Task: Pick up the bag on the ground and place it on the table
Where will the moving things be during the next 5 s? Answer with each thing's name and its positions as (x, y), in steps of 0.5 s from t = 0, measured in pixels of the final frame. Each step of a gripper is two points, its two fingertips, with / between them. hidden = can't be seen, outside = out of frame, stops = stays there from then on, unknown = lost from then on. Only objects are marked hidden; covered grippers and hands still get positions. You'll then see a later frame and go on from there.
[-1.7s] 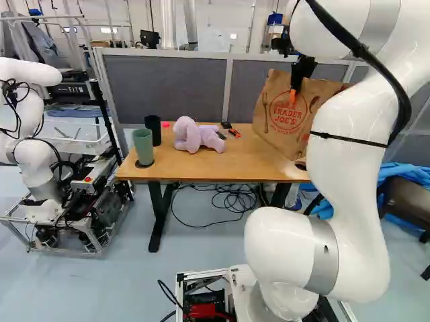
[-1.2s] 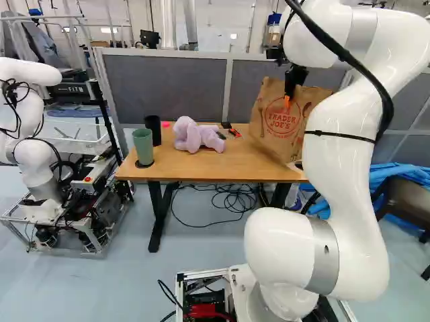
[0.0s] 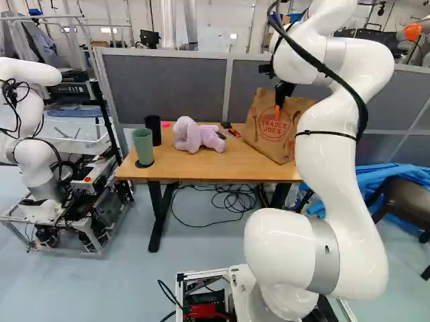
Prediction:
robot's right gripper: (278, 115)/(278, 114) (278, 114)/(278, 114) (277, 115)/(279, 114) (270, 114)/(286, 110) (269, 113)/(288, 108) (270, 110)/(289, 105) (272, 103)/(291, 98) (273, 96)/(293, 90) (275, 89)/(295, 82) (276, 82)/(298, 75) (277, 82)/(298, 74)

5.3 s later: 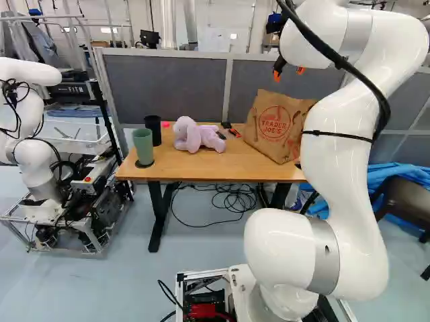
robot's right gripper: (277, 82)/(298, 74) (276, 82)/(297, 75) (273, 84)/(294, 76) (267, 87)/(289, 80) (259, 93)/(282, 85) (250, 100)/(273, 92) (240, 109)/(265, 103) (232, 119)/(258, 114) (227, 128)/(254, 125) (224, 136)/(252, 134) (223, 142)/(252, 140)

